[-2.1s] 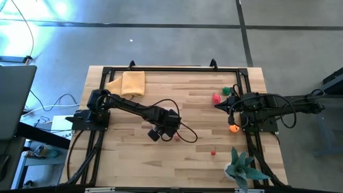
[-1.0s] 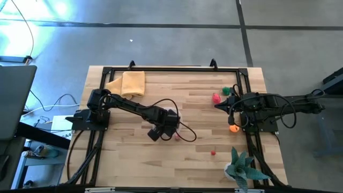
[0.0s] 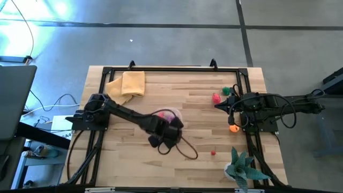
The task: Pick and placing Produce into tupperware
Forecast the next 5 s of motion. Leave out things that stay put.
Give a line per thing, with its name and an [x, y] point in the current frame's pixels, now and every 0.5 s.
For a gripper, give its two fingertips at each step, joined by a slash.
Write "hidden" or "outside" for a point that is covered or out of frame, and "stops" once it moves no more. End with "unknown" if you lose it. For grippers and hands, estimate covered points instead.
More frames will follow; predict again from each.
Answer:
robot's left gripper: [174, 131]/[168, 136] [182, 137]/[177, 143] [181, 140]/[178, 147] [179, 142]/[177, 150] [177, 137]/[175, 145] [178, 133]/[176, 140] [179, 135]/[177, 142] [178, 135]/[176, 142] [178, 136]/[175, 142] [177, 137]/[176, 141] [178, 136]/[177, 140]

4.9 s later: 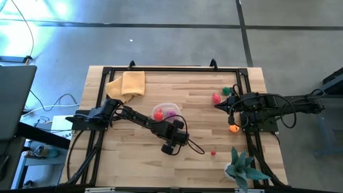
robot's left gripper: [178, 137]/[176, 140] [178, 130]/[176, 134] [172, 119]/[170, 123] [171, 117]/[169, 121] [168, 120]/[166, 123] [168, 120]/[166, 124] [168, 118]/[165, 124] [168, 106]/[166, 111] [152, 98]/[151, 104] [138, 101]/[138, 107] [139, 105]/[138, 111]

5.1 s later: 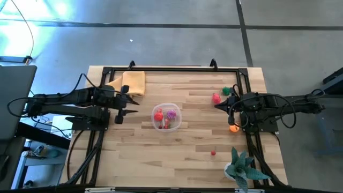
robot's right gripper: [215, 107]/[215, 106] [215, 107]/[215, 106] [215, 107]/[215, 106] [215, 107]/[215, 106] [215, 107]/[215, 106] [215, 107]/[215, 106] [215, 107]/[215, 106] [214, 102]/[214, 102] [217, 85]/[219, 83] [221, 77]/[224, 75] [216, 90]/[219, 89]

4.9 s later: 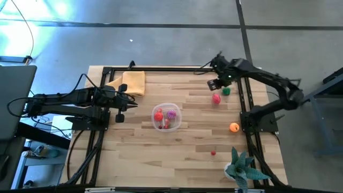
pink-red oval toy fruit: [216, 99] [216, 99] [216, 100] [218, 101] [221, 103] [221, 103] [221, 103] [221, 103] [221, 104] [212, 97] [190, 95]
robot's right gripper: [216, 88]/[219, 86] [215, 97]/[220, 94] [213, 95]/[220, 92] [216, 102]/[222, 99] [216, 104]/[223, 102] [217, 104]/[223, 102] [216, 106]/[224, 104] [217, 106]/[224, 104] [217, 106]/[224, 104] [208, 100]/[214, 97] [182, 94]/[185, 88]

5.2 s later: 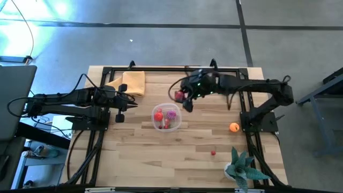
pink-red oval toy fruit: [180, 96] [171, 110] [170, 117] stops
robot's right gripper: [176, 101]/[177, 94] [168, 117]/[169, 111] [168, 124]/[168, 118] [168, 126]/[168, 120] [168, 127]/[168, 120] [168, 123]/[168, 116] [168, 125]/[168, 116] [171, 121]/[171, 111] [193, 108]/[197, 100] [214, 103]/[221, 97] [227, 121]/[235, 117]

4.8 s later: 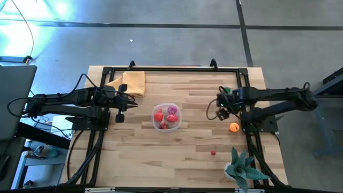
robot's right gripper: [224, 116]/[232, 112] [228, 121]/[237, 119] [229, 125]/[239, 125] [230, 128]/[240, 131] [229, 128]/[238, 131] [232, 128]/[241, 132] [228, 126]/[237, 129] [219, 118]/[228, 121] [218, 122]/[227, 123] [224, 119]/[233, 120] [223, 114]/[232, 115]

